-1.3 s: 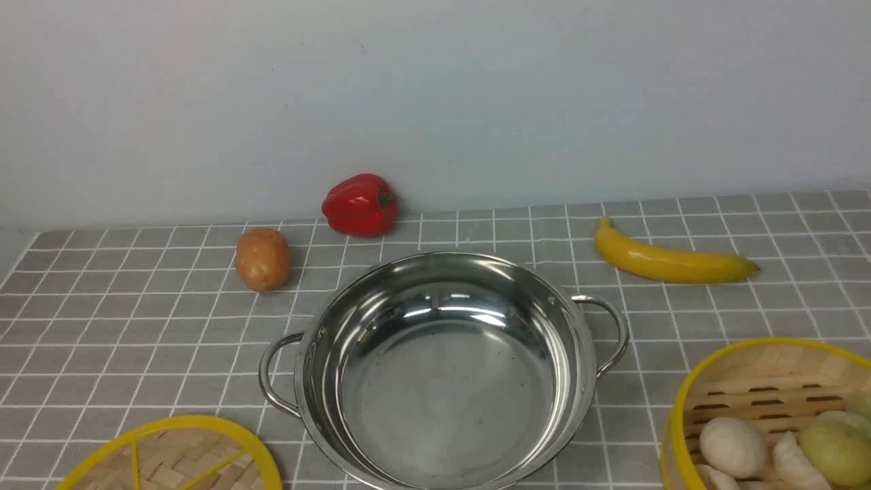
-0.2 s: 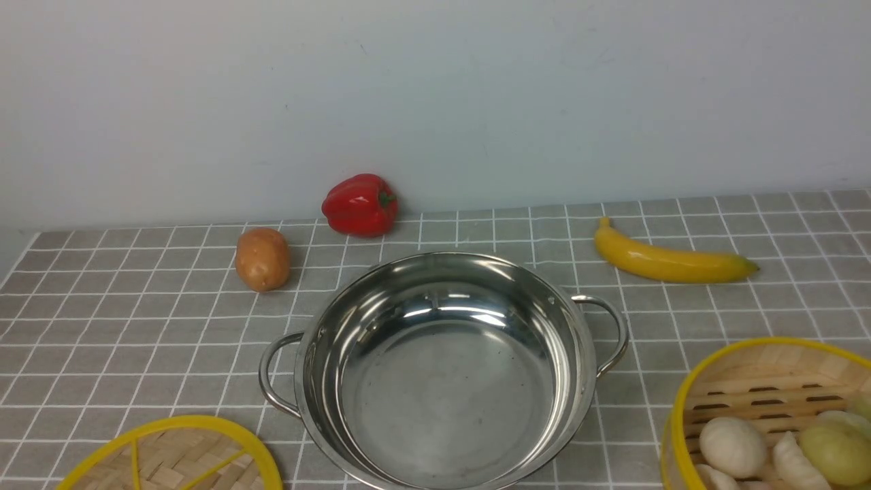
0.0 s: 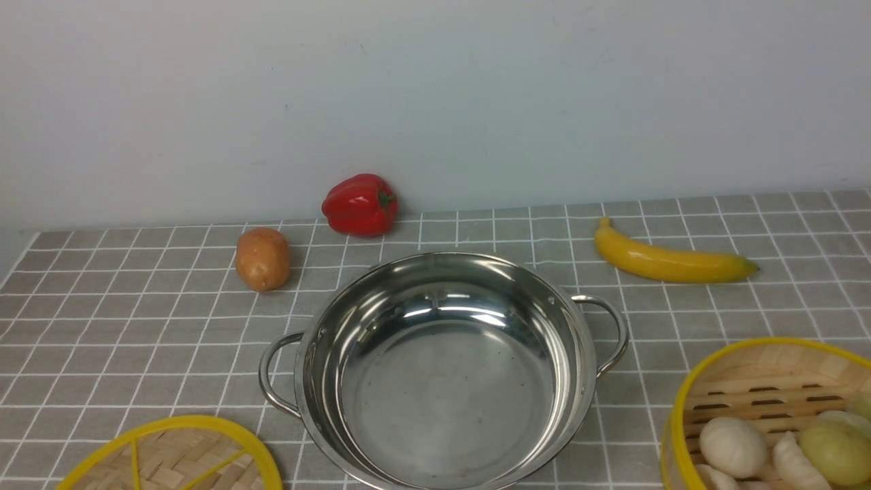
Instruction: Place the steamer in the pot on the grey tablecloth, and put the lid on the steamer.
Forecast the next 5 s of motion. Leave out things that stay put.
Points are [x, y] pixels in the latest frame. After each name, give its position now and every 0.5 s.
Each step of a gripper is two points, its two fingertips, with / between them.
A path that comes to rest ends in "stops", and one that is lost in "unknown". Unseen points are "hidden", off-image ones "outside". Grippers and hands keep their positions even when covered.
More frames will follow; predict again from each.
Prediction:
robot's right gripper: outside outside outside outside outside outside [862, 356]/outside [850, 352]/[864, 331] [840, 363]/[851, 341] [858, 381]/outside [869, 373]/outside

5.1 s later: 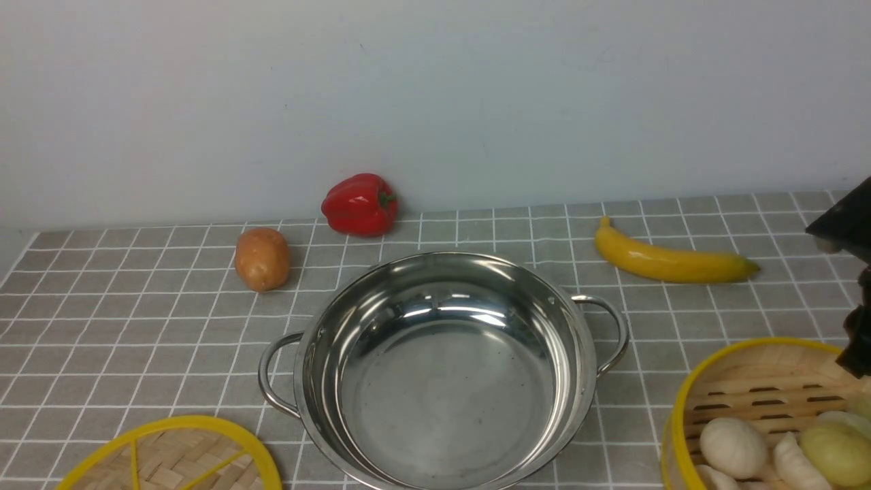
yellow-rimmed bamboo steamer with dumplings: [797, 448] [797, 447] [797, 447] [794, 447] [787, 449] [781, 450] [774, 408] [761, 387] [780, 379] [785, 356] [741, 346]
robot's right gripper: [866, 368]/outside [853, 377]/outside [851, 373]/[870, 355] [864, 381]/outside [870, 382]/outside outside outside [854, 318]/[862, 312] outside outside [837, 275]/[846, 269]

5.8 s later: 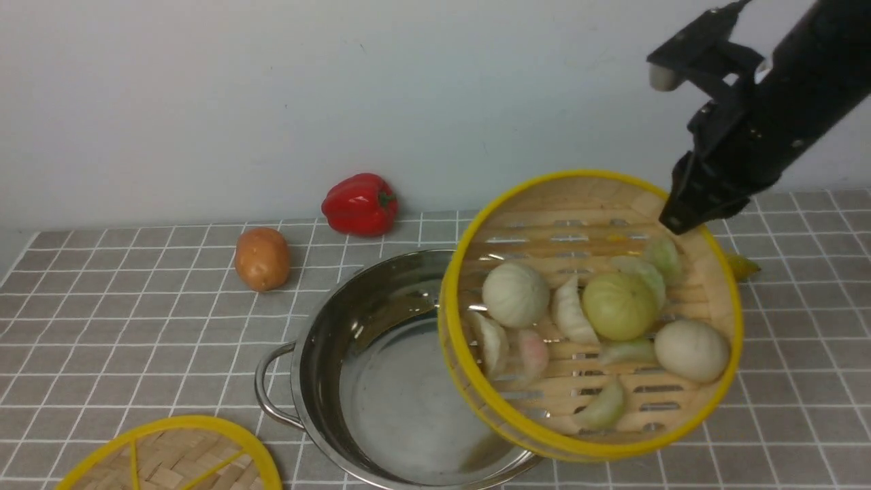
yellow-rimmed bamboo steamer with dumplings: [591, 316] [477, 307] [439, 325] [445, 342] [448, 355] [448, 355] [446, 360] stops
robot's right gripper: [672, 222]/[679, 215] [544, 210]/[550, 204] [507, 234]/[512, 227] [510, 252]/[516, 246] [510, 272]/[515, 267] [511, 273]/[517, 267] [507, 275]/[517, 266] [505, 277]/[519, 265] [504, 260]/[526, 238] [552, 205]/[566, 192] [606, 63]/[606, 63]

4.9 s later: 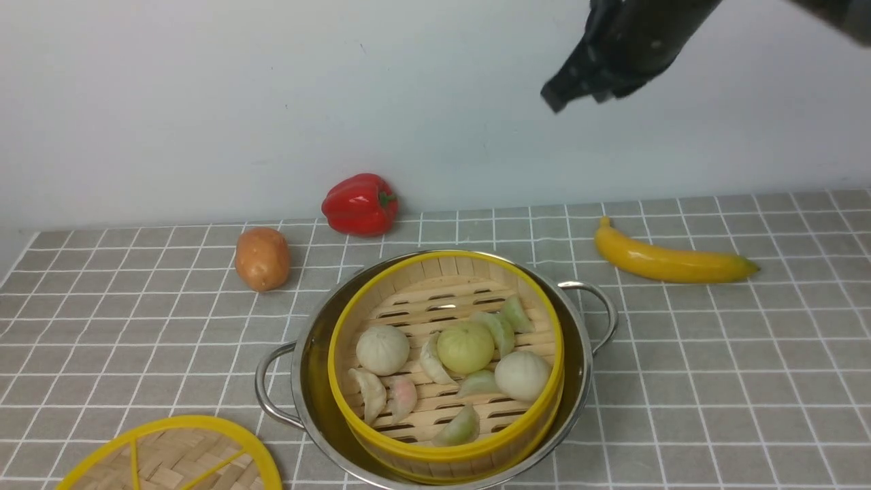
robot's left gripper: outside outside outside outside outside outside outside outside [19, 461]/[39, 449] [9, 467]/[48, 464] outside
robot's right gripper: [605, 84]/[605, 84] [607, 63]/[609, 62] outside outside outside outside outside stops

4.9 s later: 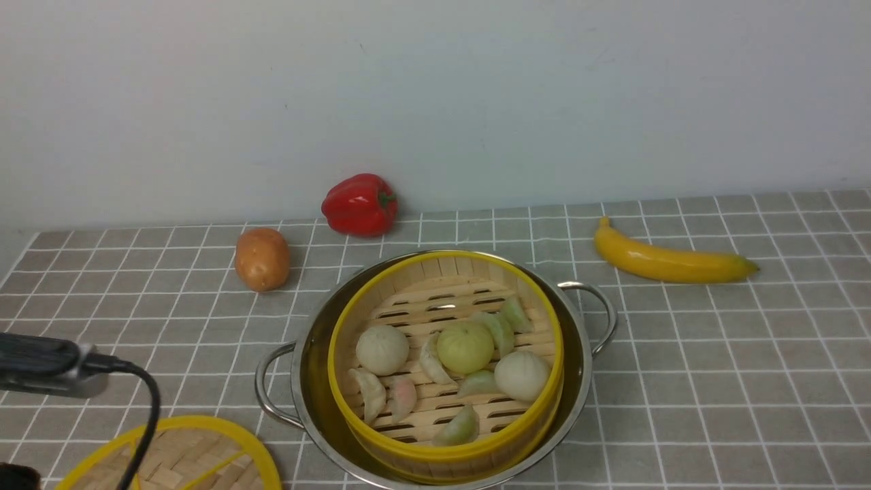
yellow-rimmed woven bamboo lid: [161, 489] [161, 489] [161, 489] [161, 489] [116, 475] [144, 317] [240, 325] [336, 333] [431, 340] [432, 339] [441, 348]
robot's left gripper: outside [95, 483]/[125, 489] outside outside [60, 483]/[75, 487] [85, 306]/[100, 311] [305, 265]/[314, 273] [400, 291]/[405, 302] [405, 308]/[410, 319] [411, 304]/[414, 316] [418, 311]/[421, 322]

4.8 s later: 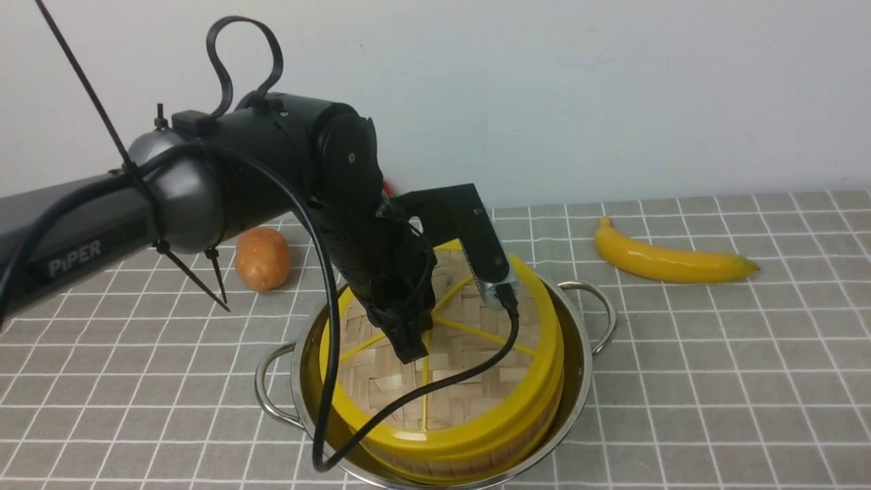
yellow-rimmed woven bamboo lid: [440, 347] [444, 349] [448, 349] [452, 343] [464, 327] [468, 309] [462, 318] [455, 334] [451, 344] [453, 345] [458, 347]
robot's left gripper: [415, 312]/[419, 324] [426, 313]/[427, 325] [431, 309]/[433, 321] [432, 310]/[434, 321] [444, 289]/[446, 301] [444, 273]/[448, 285] [430, 298]/[434, 309] [430, 302]/[434, 313] [433, 304]/[437, 314] [436, 306]/[440, 317] [440, 310]/[443, 321]

